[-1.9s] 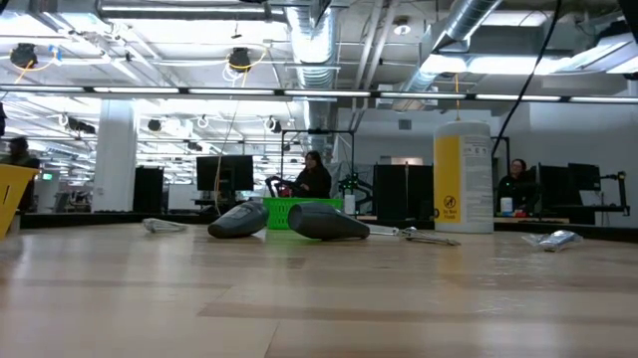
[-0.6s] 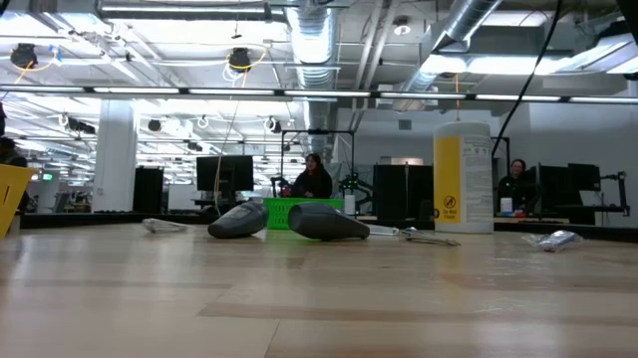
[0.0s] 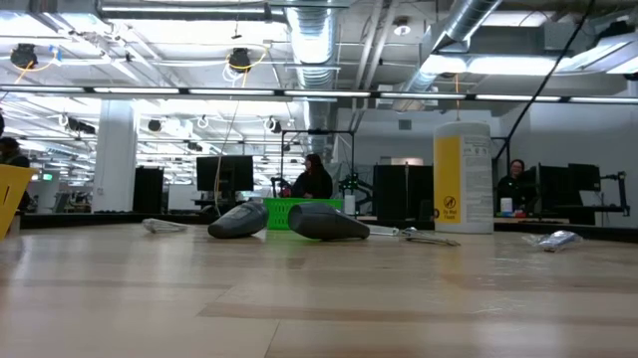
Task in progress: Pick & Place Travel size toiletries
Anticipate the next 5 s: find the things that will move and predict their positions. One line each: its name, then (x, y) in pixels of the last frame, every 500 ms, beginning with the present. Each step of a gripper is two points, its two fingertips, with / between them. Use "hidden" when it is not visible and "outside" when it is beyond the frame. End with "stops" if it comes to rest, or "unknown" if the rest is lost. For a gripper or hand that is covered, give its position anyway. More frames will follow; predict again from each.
robot's left gripper: outside outside outside outside outside outside (211, 122)/(227, 111) (177, 184)/(198, 185) (165, 212)/(186, 212) (153, 232)/(173, 232) (152, 236)/(161, 236)

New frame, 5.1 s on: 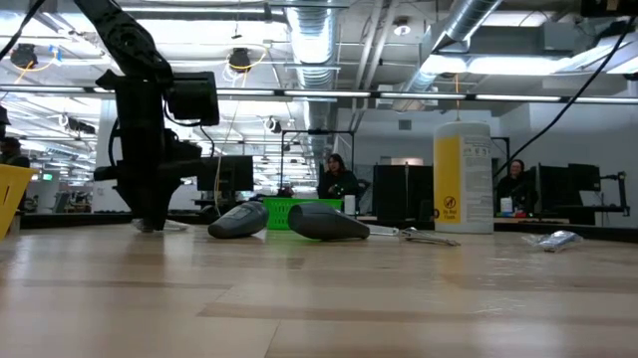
small clear-wrapped toiletry packet: (159, 225) (183, 196) (220, 173) (270, 164) (284, 184) hidden hidden hidden hidden hidden hidden
robot's left gripper: (153, 236)/(159, 236) (172, 216)/(176, 215) (223, 164)/(228, 161) (283, 158)/(287, 156) (286, 190)/(294, 187) (291, 150)/(305, 142) outside (197, 13)/(197, 13) (180, 50)/(180, 50) (176, 68)/(176, 68) (177, 72)/(177, 72)
robot's right gripper: outside outside outside outside/(542, 0) outside/(540, 0) outside/(526, 9) (420, 58)/(427, 74) (365, 151)/(377, 155) (372, 212)/(380, 209) (363, 218)/(374, 216) (369, 240)/(380, 237)

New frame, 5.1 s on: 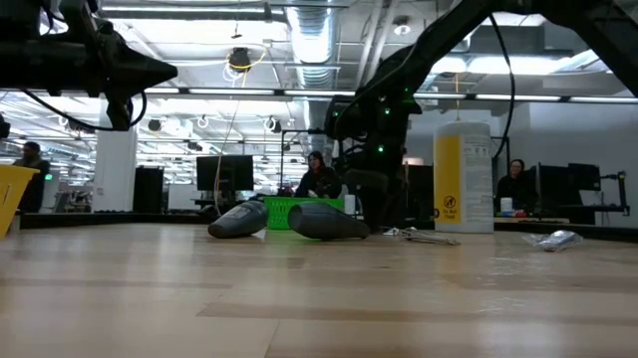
small clear-wrapped toiletry packet: (381, 230) (387, 225) (367, 169) (317, 154) (311, 190) hidden hidden hidden hidden hidden hidden
robot's right gripper: (370, 240)/(379, 237) (381, 236)/(382, 236) (367, 169)/(367, 169) (312, 152)/(312, 152) (306, 194)/(306, 194) (307, 194)/(309, 194) (326, 140)/(335, 145) (406, 41)/(408, 57) (585, 104)/(547, 119) (578, 229)/(526, 221) (586, 265)/(536, 256)

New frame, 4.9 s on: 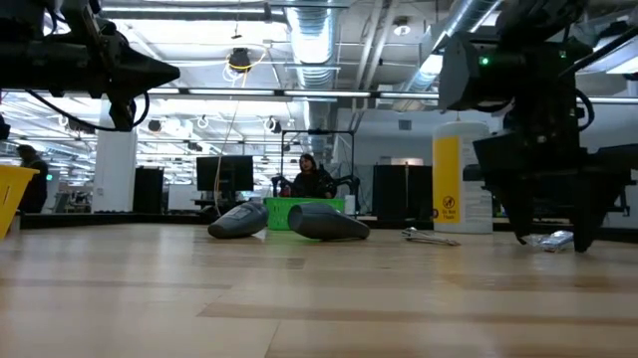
shiny plastic-wrapped toiletry packet: (554, 241) (559, 240) (482, 176) (346, 103) (293, 121) (291, 163) (302, 182) (306, 183) hidden hidden hidden
robot's right gripper: (588, 263)/(532, 254) (558, 262)/(550, 260) (504, 217)/(499, 217) (326, 84)/(326, 86) (265, 114)/(266, 114) (277, 159)/(279, 160) (289, 175)/(291, 175) (290, 176)/(294, 177) (290, 176)/(295, 177) (295, 128)/(305, 133) (390, 60)/(399, 71)

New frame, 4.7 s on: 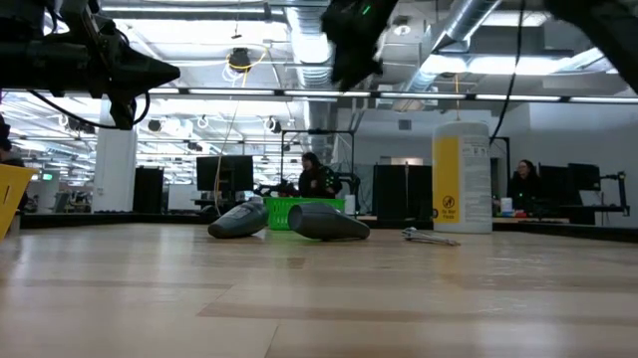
metal nail clipper: (430, 237) (430, 237) (430, 237) (431, 237) (437, 238) (429, 209) (372, 147) (310, 136) (303, 174) (309, 191) hidden
robot's right gripper: (329, 86)/(337, 94) (418, 75)/(431, 87) (415, 203)/(436, 208) (403, 246)/(426, 246) (420, 246)/(427, 246) (418, 222)/(421, 223) (345, 122)/(347, 125) (294, 125)/(297, 127) (289, 170)/(292, 171) (293, 184)/(298, 184) (295, 183)/(308, 183)

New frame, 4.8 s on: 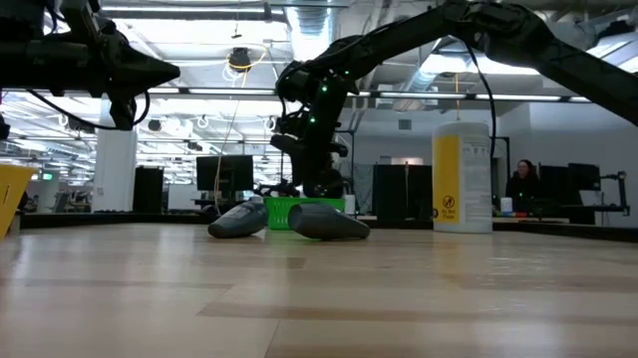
dark gray travel-size bottle: (238, 220) (238, 220) (238, 220) (238, 220) (238, 220) (238, 220) (238, 220) (242, 207) (249, 186) (221, 108) (110, 36)
robot's left gripper: (180, 72)/(180, 72) (182, 79)/(182, 79) (224, 79)/(224, 79) (260, 137)/(260, 137) (263, 137)/(264, 137) (241, 158)/(262, 149) (227, 209)/(260, 210) (230, 239)/(258, 243) (236, 232)/(257, 232) (244, 116)/(259, 94) (52, 46)/outside
robot's right gripper: (295, 186)/(303, 185) (300, 108)/(313, 113) outside outside outside outside outside outside outside stops

